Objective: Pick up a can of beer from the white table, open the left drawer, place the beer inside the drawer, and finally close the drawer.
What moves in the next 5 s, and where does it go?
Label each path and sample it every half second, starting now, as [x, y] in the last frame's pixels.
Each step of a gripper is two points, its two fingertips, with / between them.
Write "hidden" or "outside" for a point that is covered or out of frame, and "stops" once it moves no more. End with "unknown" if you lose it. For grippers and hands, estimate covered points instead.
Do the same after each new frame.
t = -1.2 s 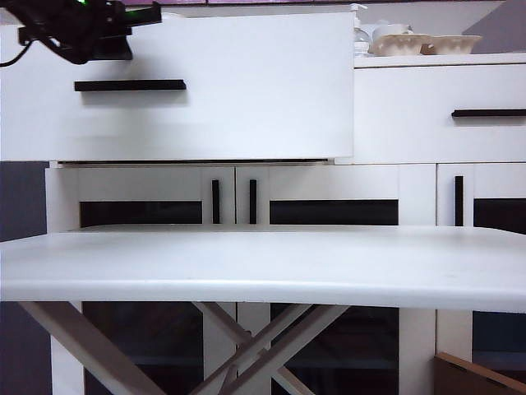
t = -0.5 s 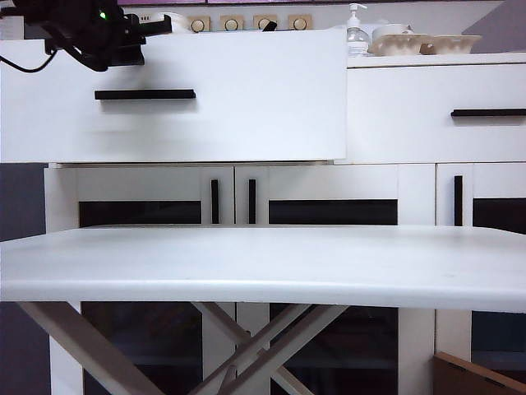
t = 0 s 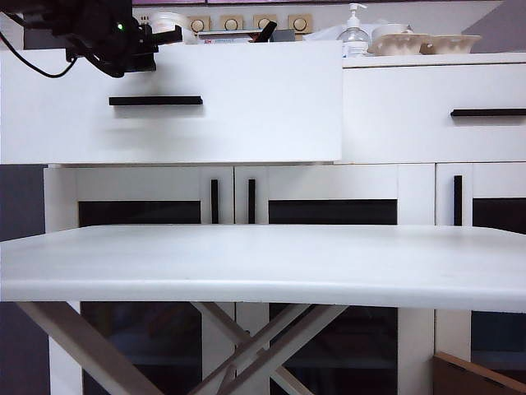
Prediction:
white drawer with black handle: [164, 105] [171, 109] [179, 113] [186, 117] [190, 118] stops
black robot gripper: [143, 59]/[153, 59] [154, 69]/[164, 69] [166, 81]/[174, 81] [168, 87]/[176, 87] [160, 84]/[169, 84] outside outside outside outside outside outside

